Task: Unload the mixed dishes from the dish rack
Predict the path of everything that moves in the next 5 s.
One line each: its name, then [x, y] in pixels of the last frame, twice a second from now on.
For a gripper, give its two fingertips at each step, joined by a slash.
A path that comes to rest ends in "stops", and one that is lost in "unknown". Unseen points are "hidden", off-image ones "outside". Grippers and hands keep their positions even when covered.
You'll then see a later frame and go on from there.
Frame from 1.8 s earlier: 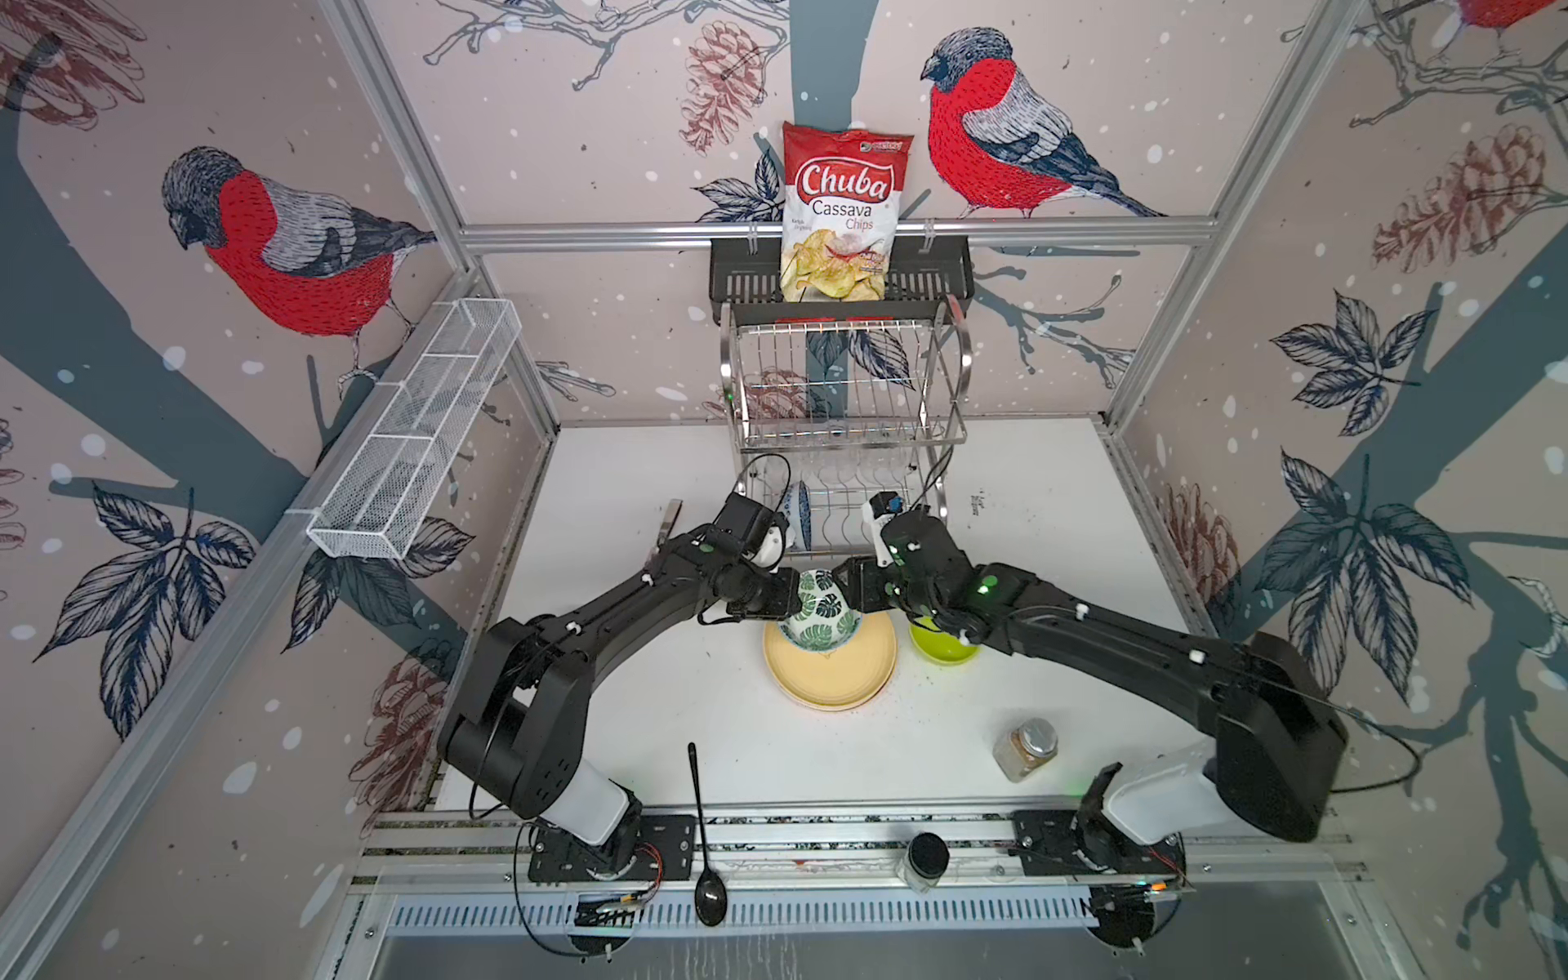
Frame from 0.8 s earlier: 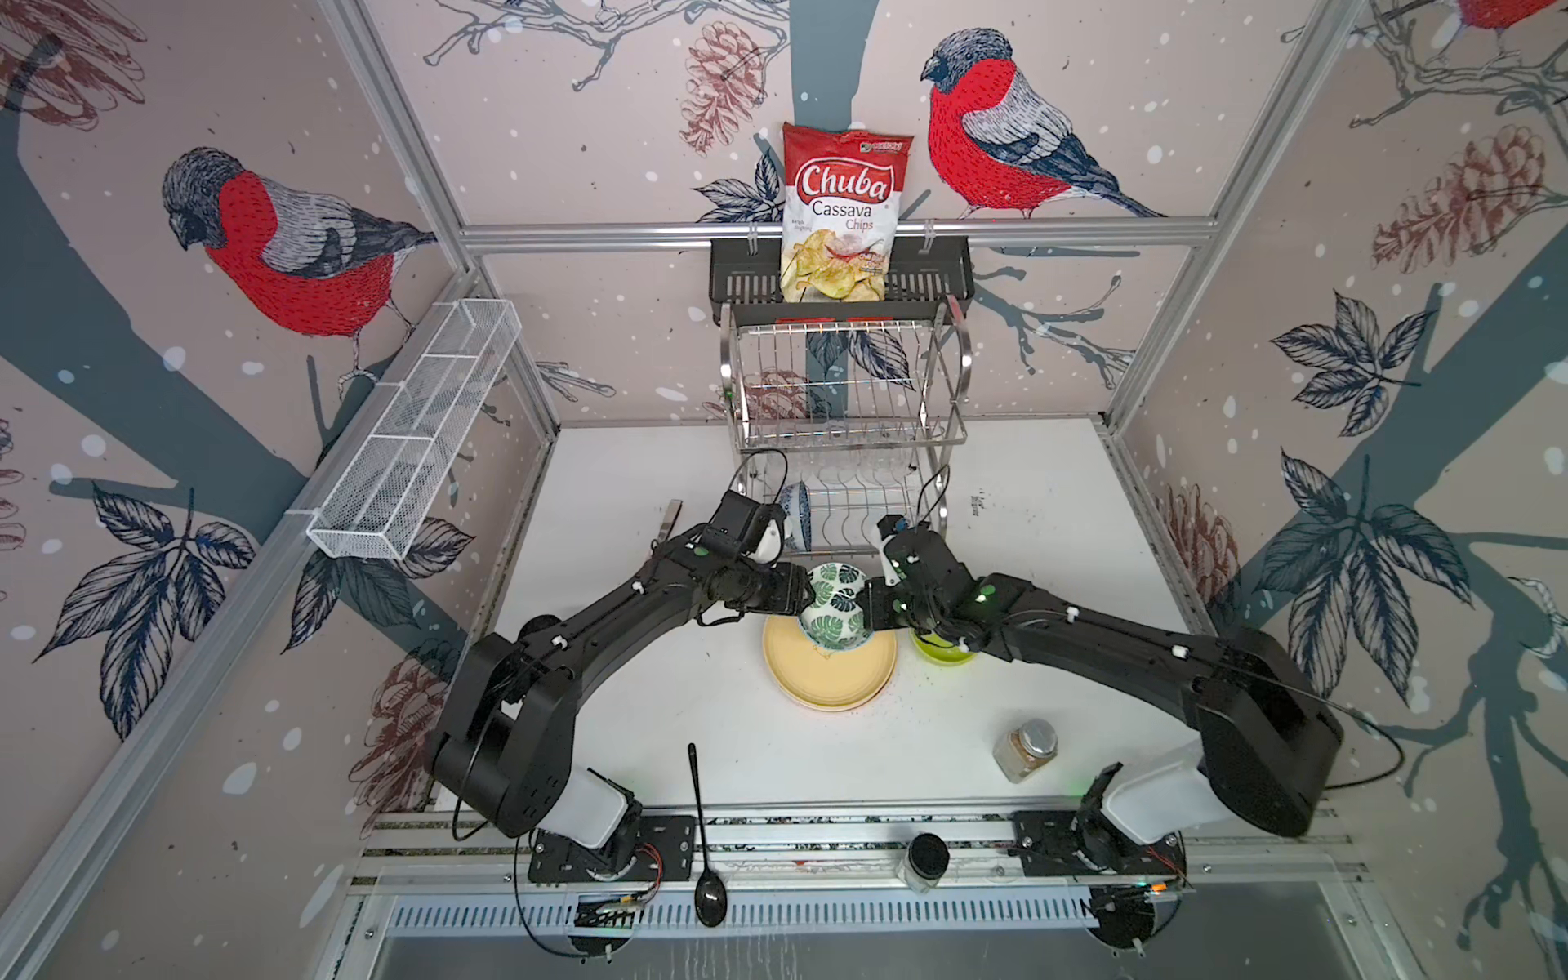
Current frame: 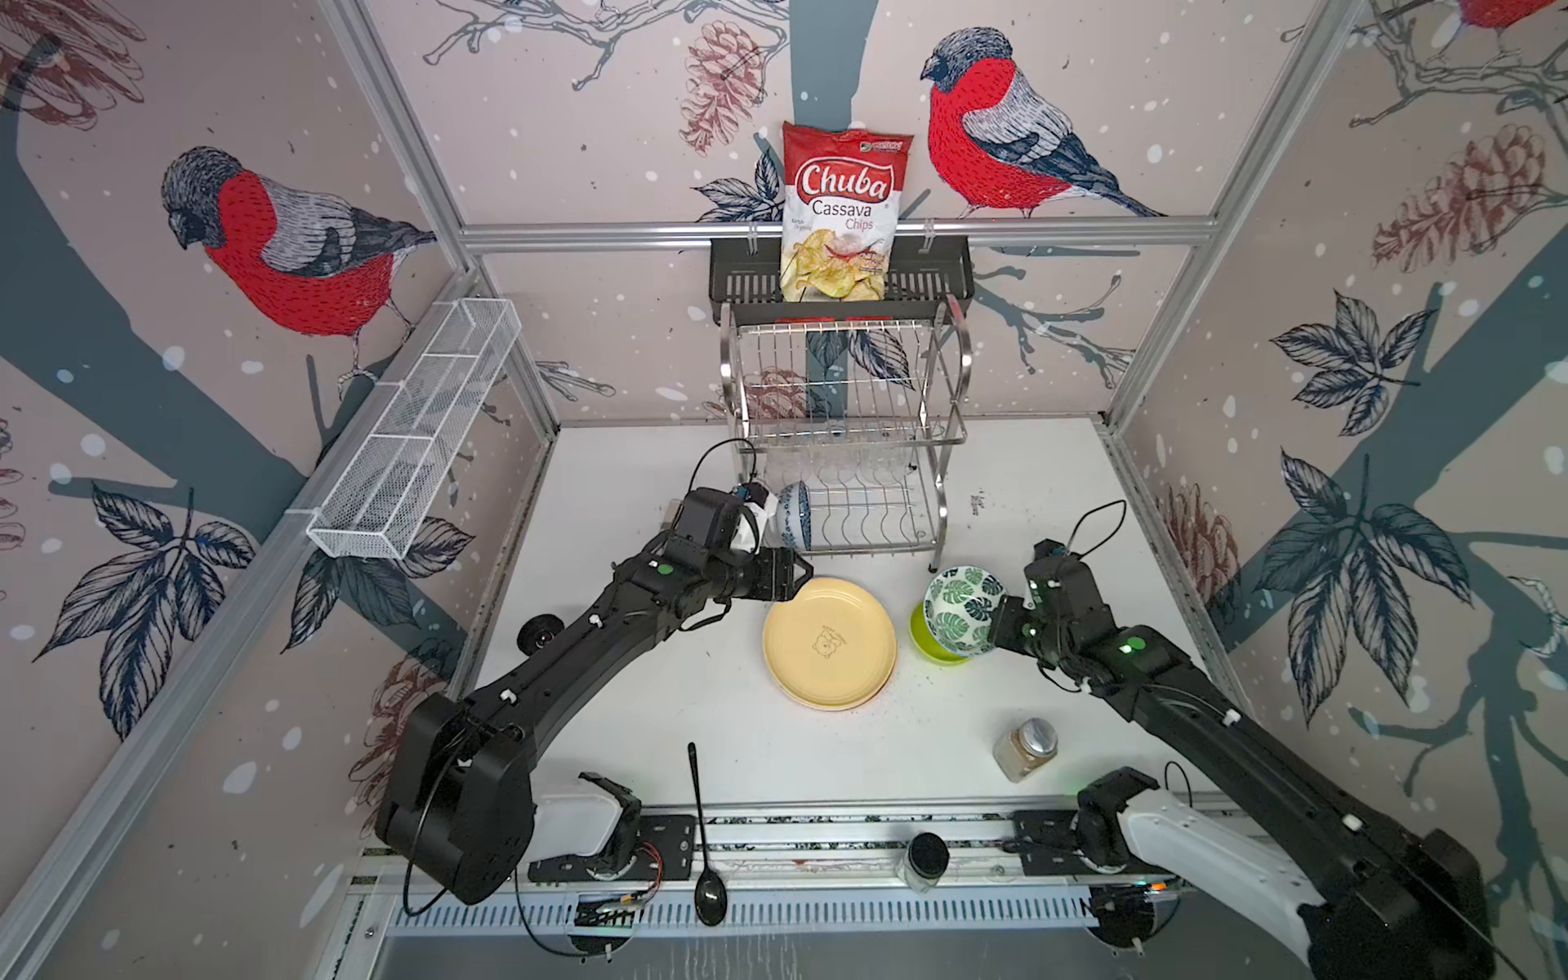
robot's left gripper: [777, 570]/[812, 572] [773, 569]/[811, 571] [772, 570]/[810, 572] [770, 569]/[808, 571] [739, 553]/[779, 551] [707, 550]/[750, 544] [709, 537]/[746, 528] [720, 525]/[744, 519] [707, 535]/[737, 526] [688, 549]/[730, 536] [709, 533]/[740, 523]
robot's right gripper: [993, 615]/[997, 616] [977, 622]/[982, 624] [973, 626]/[979, 628] [967, 613]/[990, 619] [938, 579]/[972, 581] [841, 543]/[869, 532] [816, 517]/[841, 507] [800, 515]/[822, 503] [809, 518]/[832, 507] [805, 537]/[831, 525] [788, 536]/[814, 524]

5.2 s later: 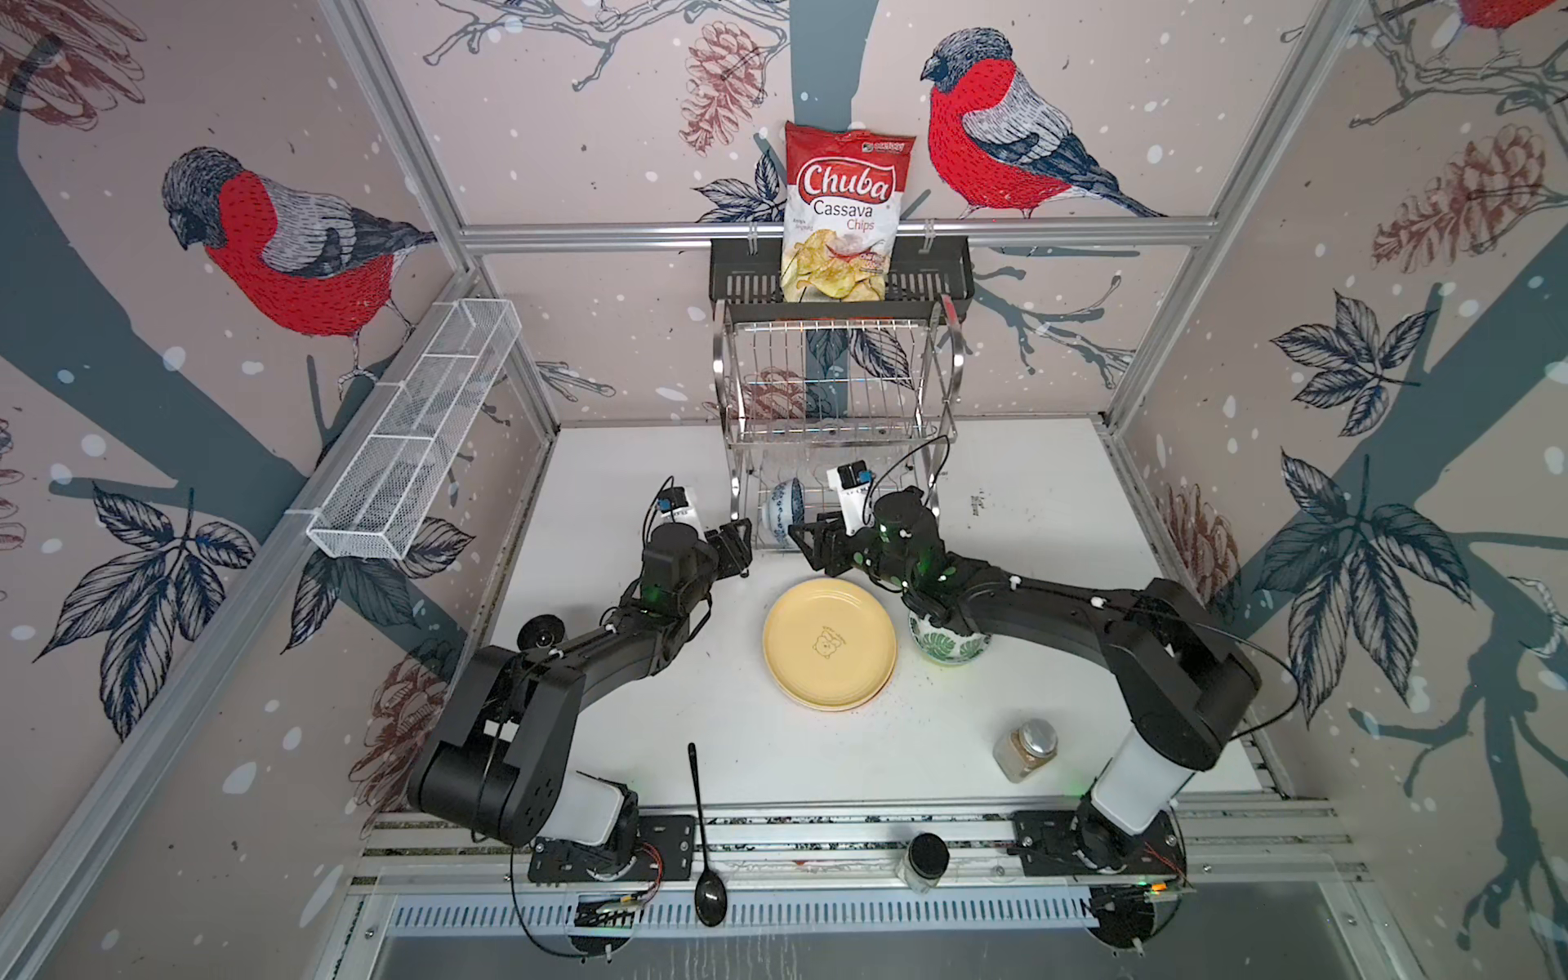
blue and white patterned bowl: [789, 512] [789, 512] [789, 512] [791, 513] [793, 514] [796, 514] [802, 516] [800, 534] [802, 562] [829, 586] [848, 600]
robot's left gripper: [718, 532]/[748, 522] [735, 522]/[746, 519] [735, 522]/[746, 519] [737, 523]/[747, 521] [738, 526]/[748, 523] [740, 528]/[750, 526] [740, 527]/[750, 525] [732, 531]/[751, 526] [704, 527]/[737, 516] [706, 523]/[752, 513] [747, 549]/[800, 548]
robot's right gripper: [788, 530]/[815, 519] [793, 525]/[819, 516] [782, 513]/[805, 509] [767, 514]/[782, 513] [773, 507]/[775, 507] [782, 509]/[784, 509] [789, 508]/[791, 509] [785, 519]/[786, 519] [783, 571]/[786, 569] [813, 610]/[817, 606] [815, 641]/[820, 635]

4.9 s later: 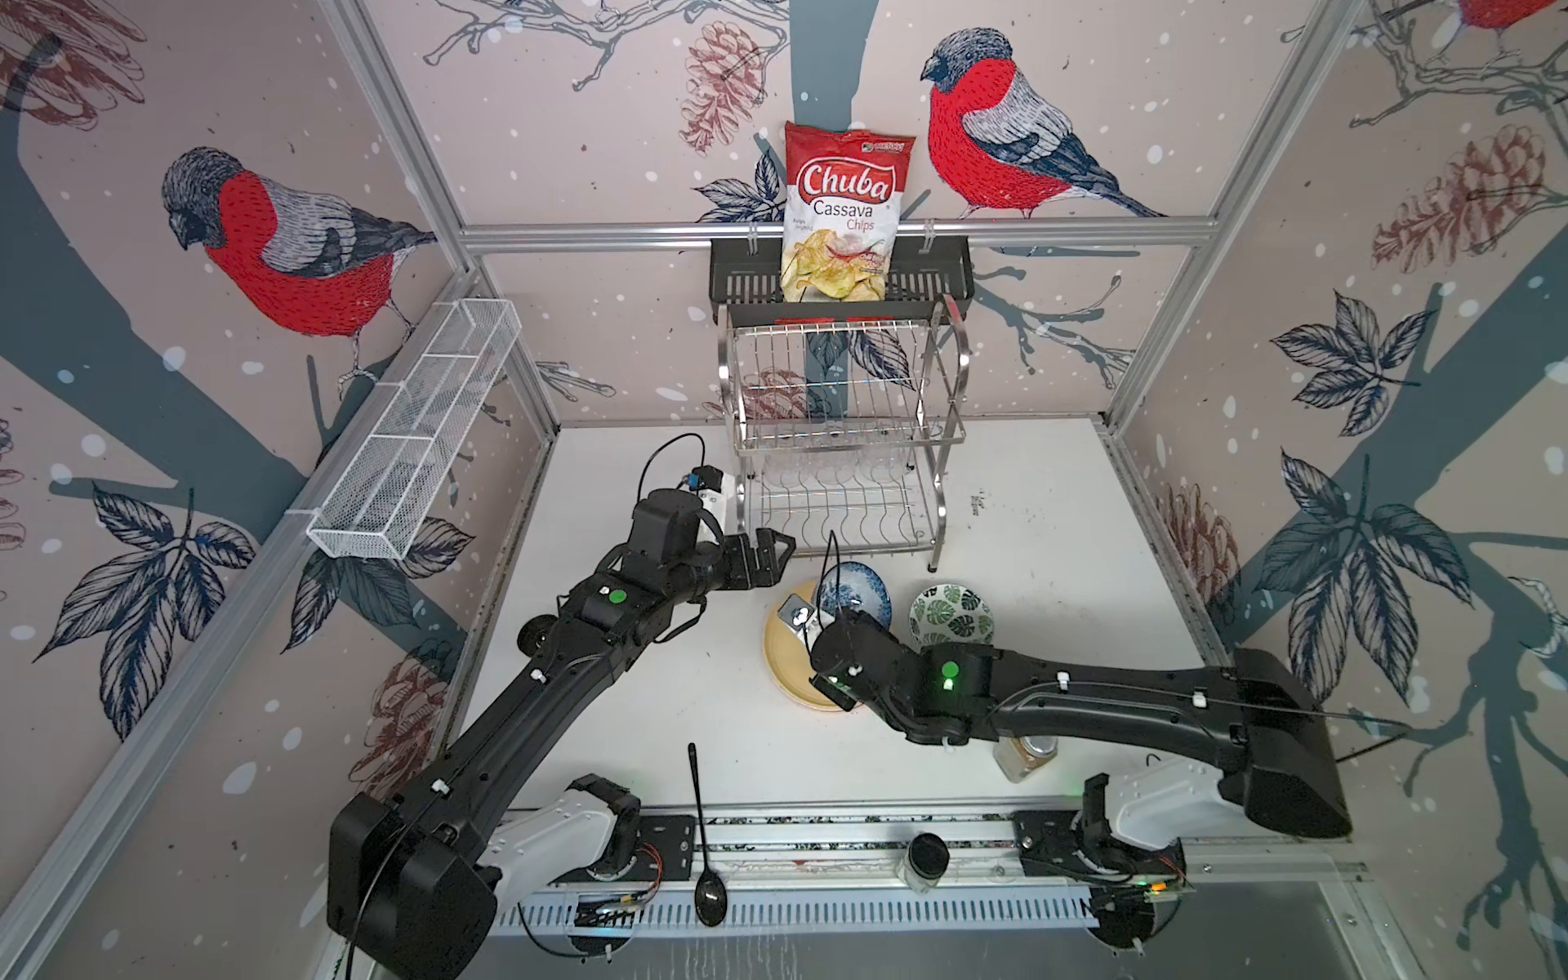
blue and white patterned bowl: [853, 598] [832, 610] [828, 612] [842, 611] [845, 612] [850, 632] [855, 657] [855, 659] [855, 659] [852, 654] [848, 644]
robot's left gripper: [740, 546]/[794, 543] [769, 564]/[821, 567] [795, 577]/[847, 588] [782, 571]/[838, 582] [837, 577]/[843, 578] [837, 586]/[839, 586] [815, 605]/[818, 605] [781, 625]/[820, 629] [804, 640]/[829, 643] [817, 646]/[825, 647] [819, 642]/[823, 642]
robot's right gripper: [817, 636]/[822, 630] [793, 659]/[796, 652] [795, 671]/[797, 663] [823, 657]/[826, 650] [828, 661]/[830, 653] [829, 639]/[842, 618] [846, 621]/[863, 605] [873, 630]/[893, 617] [879, 634]/[900, 623] stops

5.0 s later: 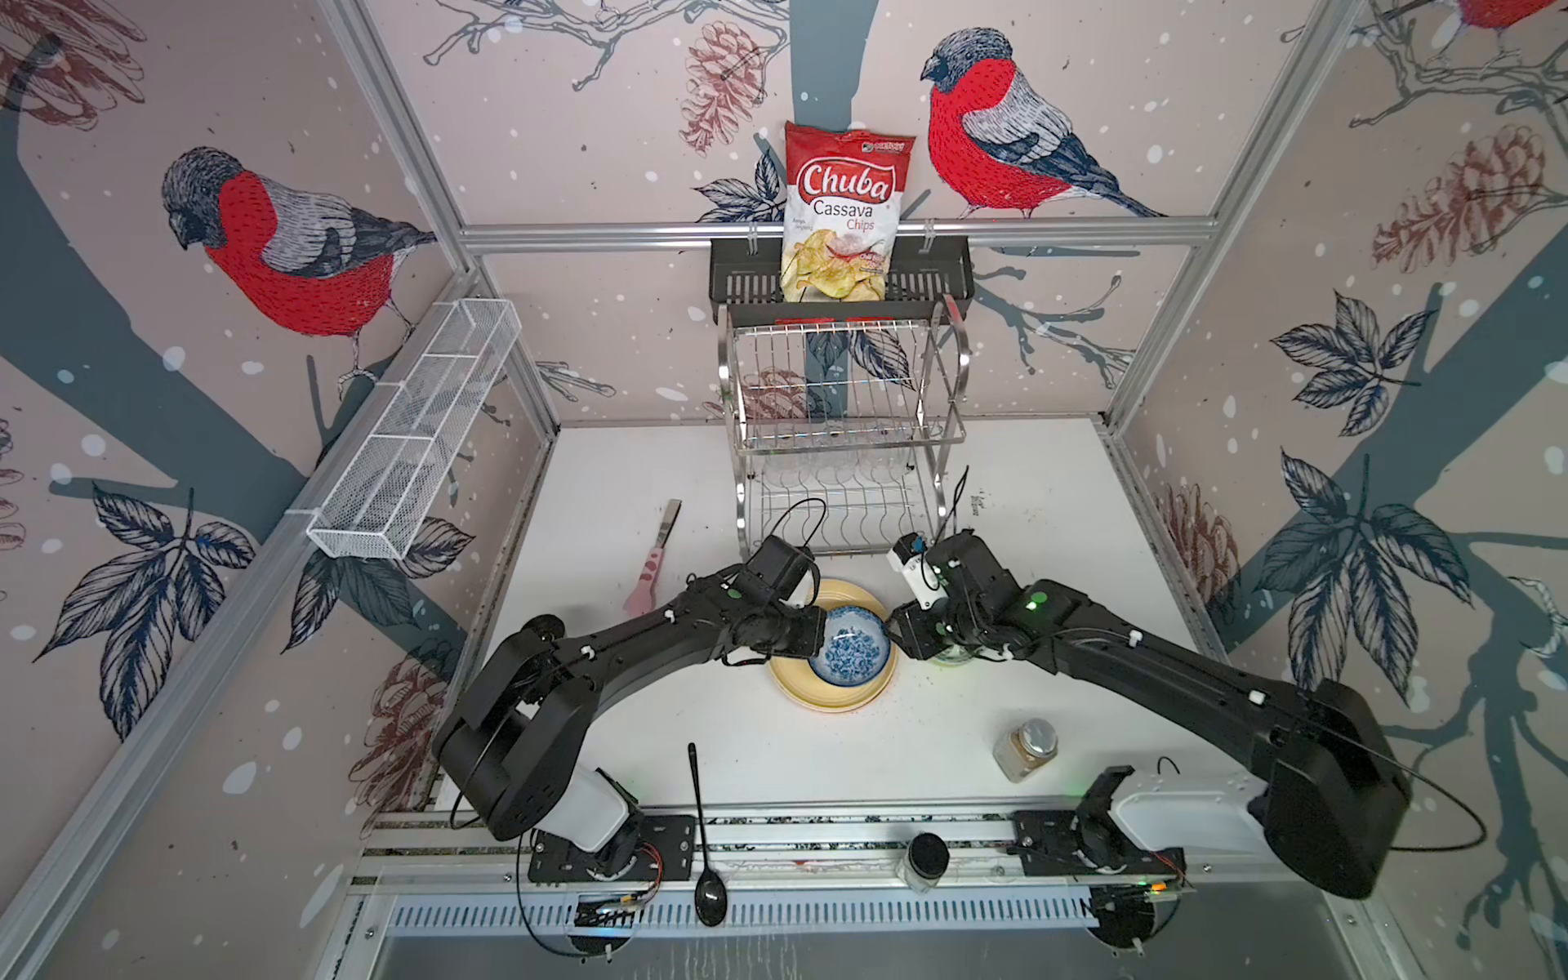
blue and white patterned bowl: [848, 644] [867, 633] [887, 621] [906, 610] [936, 618] [953, 622] stops
robot's left gripper: [819, 642]/[823, 642] [815, 612]/[819, 612] [826, 598]/[831, 599] [847, 582]/[887, 590] [837, 577]/[884, 587] [833, 575]/[882, 584] [833, 575]/[882, 584] [819, 567]/[869, 574] [750, 558]/[801, 555] [710, 555]/[767, 541] [715, 541]/[767, 529]
robot's right gripper: [884, 630]/[907, 619] [868, 611]/[894, 601] [878, 602]/[880, 602] [929, 607]/[934, 606] [980, 611]/[986, 612] [976, 626]/[982, 627] [966, 614]/[990, 616] [985, 604]/[995, 605] [984, 615]/[989, 615] [887, 576]/[925, 567] [848, 538]/[906, 527]

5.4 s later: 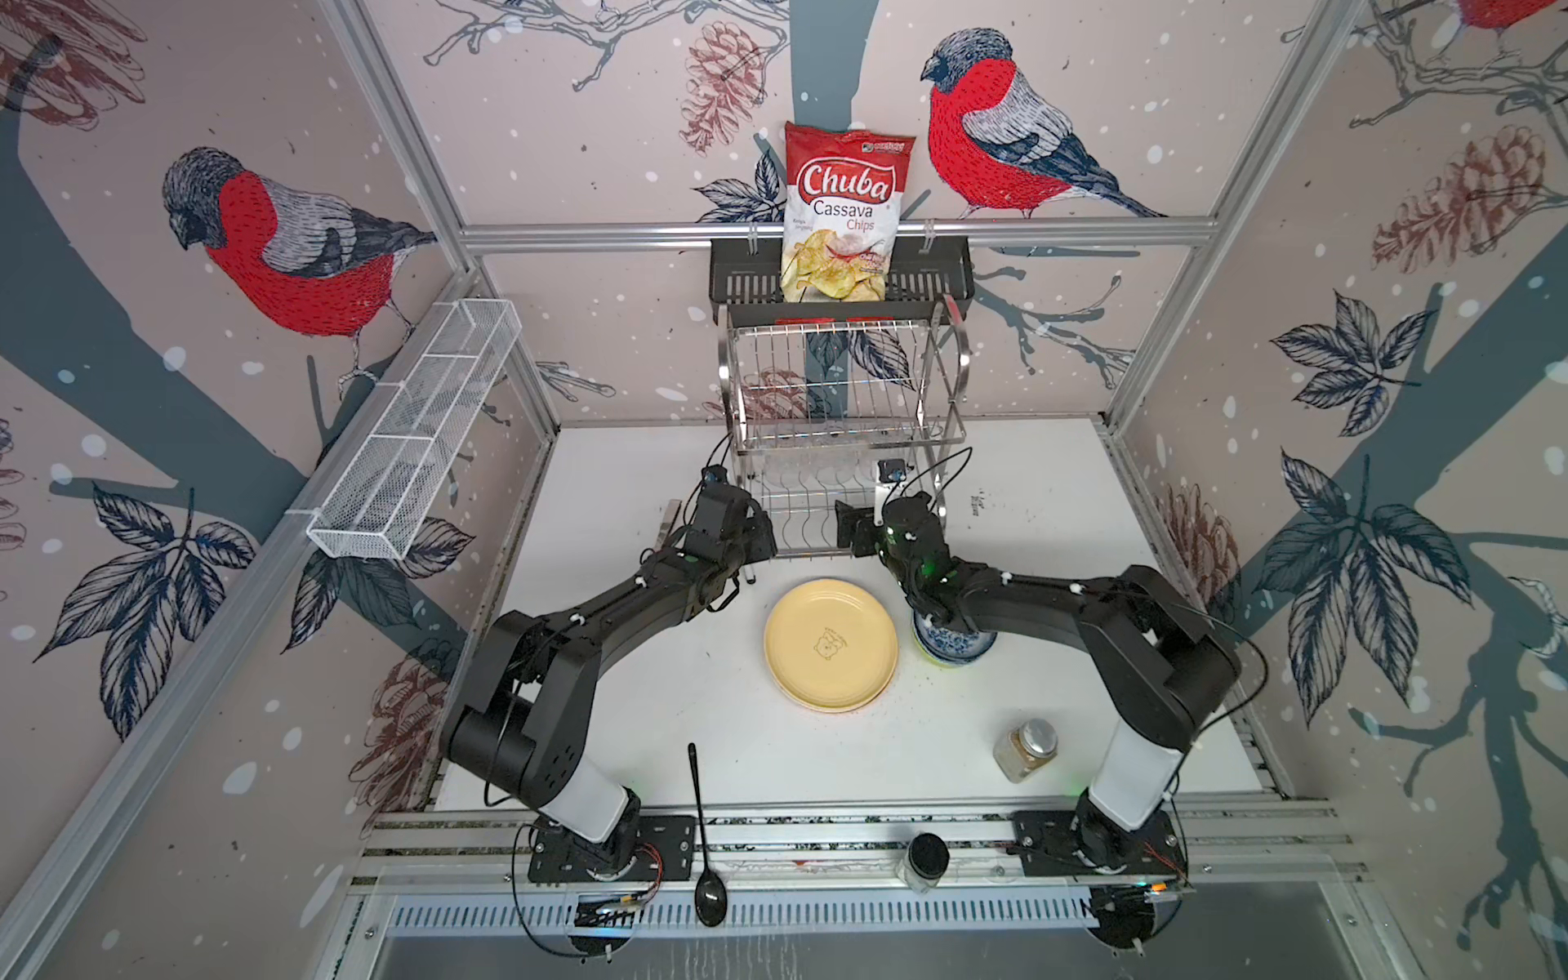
clear drinking glass: [828, 468] [828, 468] [828, 468] [828, 469] [831, 481] [831, 501] [831, 509] [837, 523] [848, 547] [849, 560] [842, 565]
robot's left gripper: [734, 532]/[769, 523] [747, 529]/[757, 527] [751, 535]/[761, 533] [753, 537]/[763, 535] [755, 533]/[765, 532] [754, 531]/[764, 530] [753, 530]/[762, 528] [737, 543]/[772, 536] [722, 571]/[770, 560] [797, 602]/[843, 611] [855, 581]/[868, 584]
robot's right gripper: [836, 504]/[887, 497] [818, 477]/[869, 469] [813, 452]/[865, 444] [809, 435]/[855, 427] [812, 451]/[850, 444] [805, 481]/[844, 476] [817, 485]/[849, 492] [824, 486]/[850, 497] [839, 505]/[857, 520] [841, 528]/[851, 547] [841, 534]/[848, 552]

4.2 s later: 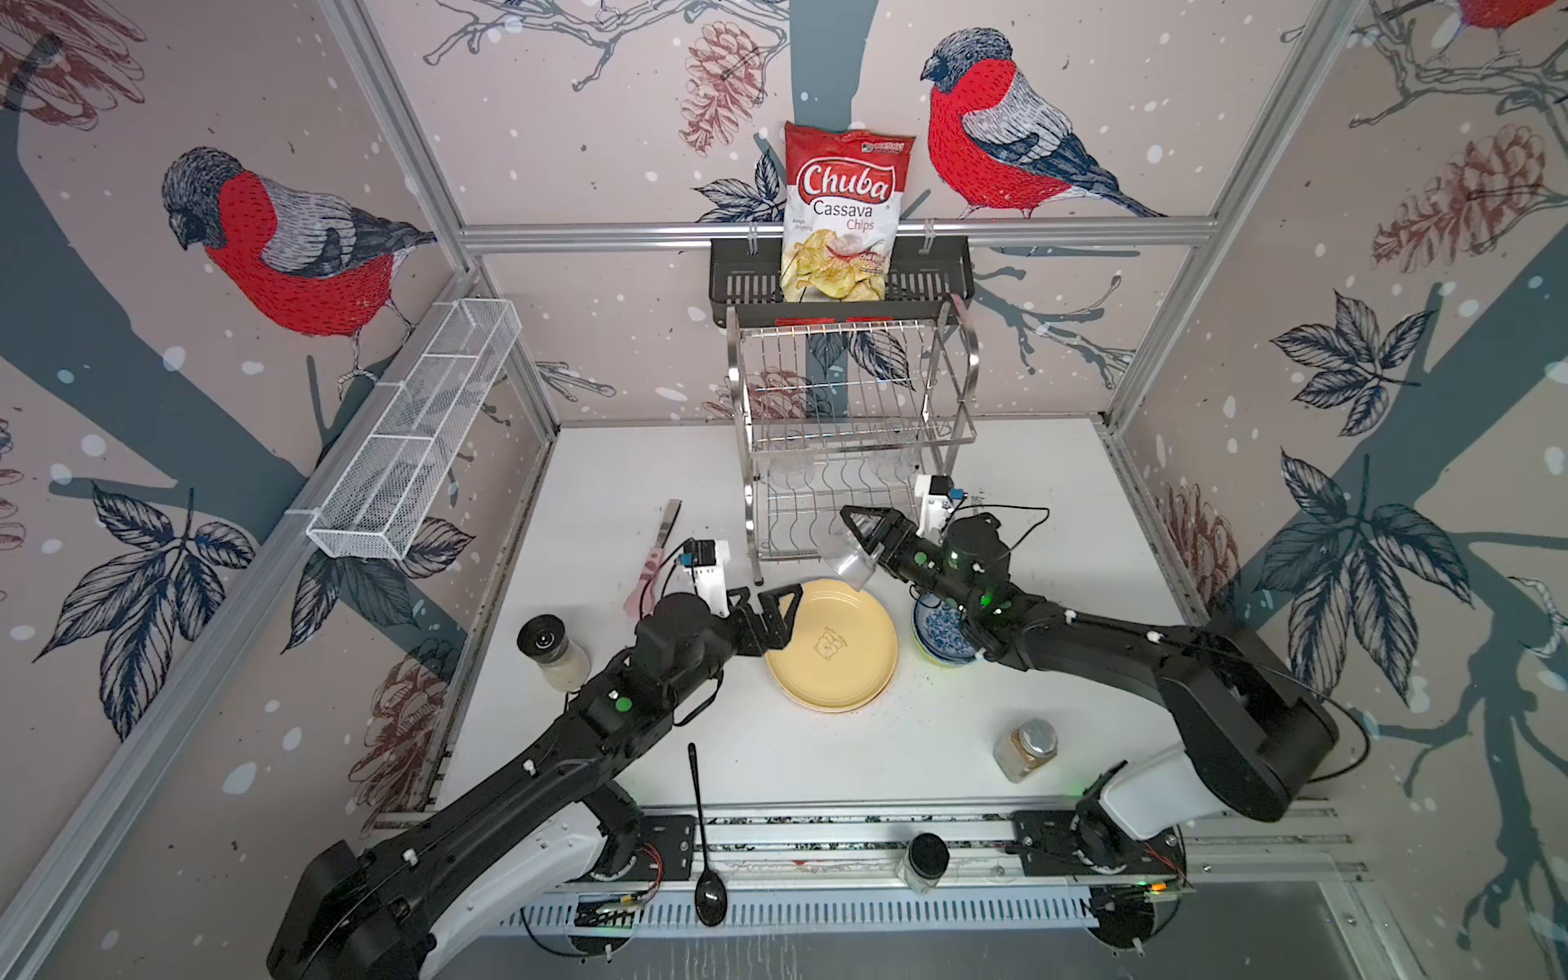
clear drinking glass: [853, 556] [846, 562] [839, 567] [812, 575] hidden hidden [742, 732] [745, 727] stops
robot's left gripper: [749, 589]/[799, 588] [824, 588]/[864, 597] [865, 577]/[867, 578] [823, 571]/[828, 572] [755, 668]/[760, 669] [738, 744]/[743, 745] [755, 747]/[760, 749] [773, 721]/[805, 734] [751, 661]/[795, 672] [691, 572]/[742, 555] [728, 534]/[763, 523]
robot's right gripper: [843, 511]/[859, 528] [837, 537]/[844, 555] [848, 525]/[852, 545] [848, 535]/[869, 552] [877, 533]/[910, 552] [874, 535]/[908, 556] [874, 537]/[909, 559] [875, 537]/[910, 559] [841, 534]/[890, 538] [816, 523]/[873, 513] [803, 513]/[858, 501]

